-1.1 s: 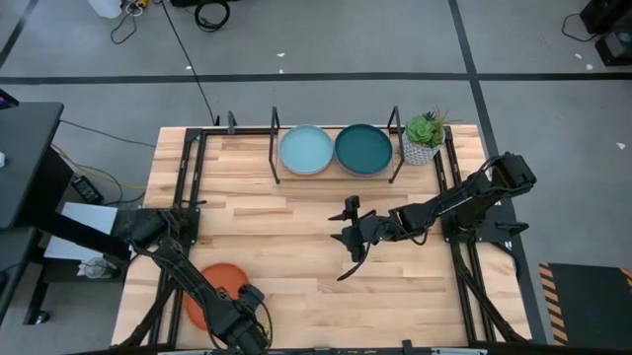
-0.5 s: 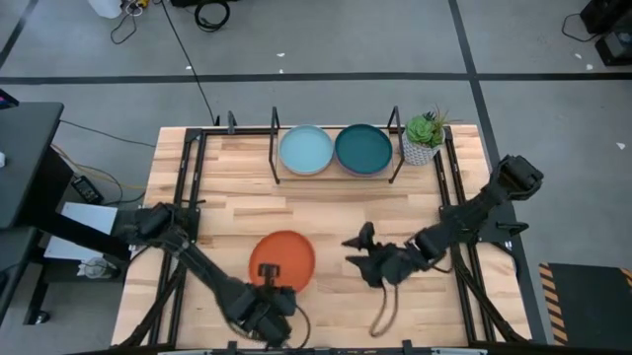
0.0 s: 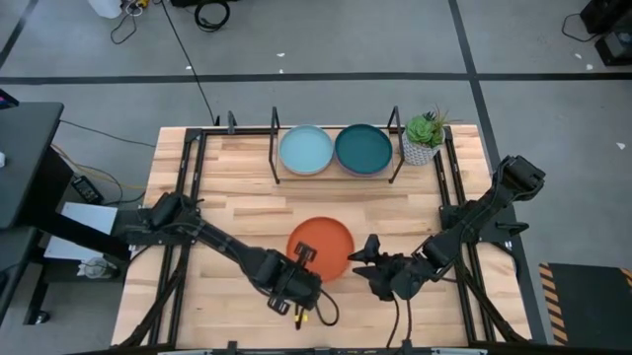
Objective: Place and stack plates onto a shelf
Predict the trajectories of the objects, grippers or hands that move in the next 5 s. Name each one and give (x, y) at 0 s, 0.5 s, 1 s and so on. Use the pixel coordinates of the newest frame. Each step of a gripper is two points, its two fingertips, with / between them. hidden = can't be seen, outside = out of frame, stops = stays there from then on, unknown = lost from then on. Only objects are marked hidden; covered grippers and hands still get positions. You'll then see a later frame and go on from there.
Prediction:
orange plate: (321, 249) (338, 251) (342, 237) (349, 194) (358, 155) (363, 146) stops
robot's left gripper: (303, 278)/(303, 279) (317, 278)/(316, 279) (322, 262)/(319, 273) (314, 261)/(313, 271) (297, 256)/(297, 267) (284, 247)/(285, 258) (280, 230)/(284, 240) (279, 238)/(282, 249) (267, 226)/(270, 236) (262, 230)/(261, 233) (255, 214)/(255, 214)
robot's right gripper: (353, 271)/(348, 259) (357, 260)/(353, 253) (360, 254)/(359, 251) (357, 210)/(357, 208) (362, 173)/(362, 170) (365, 165)/(365, 159) (356, 178)/(357, 166) (360, 200)/(362, 188) (376, 203)/(379, 192) (384, 213)/(384, 202) (391, 211)/(391, 201)

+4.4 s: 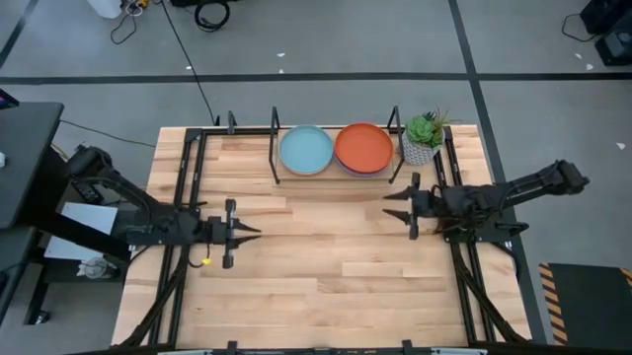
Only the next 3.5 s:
robot's left gripper: (262, 231)/(262, 235) (257, 215)/(257, 216) (253, 212)/(253, 213) stops

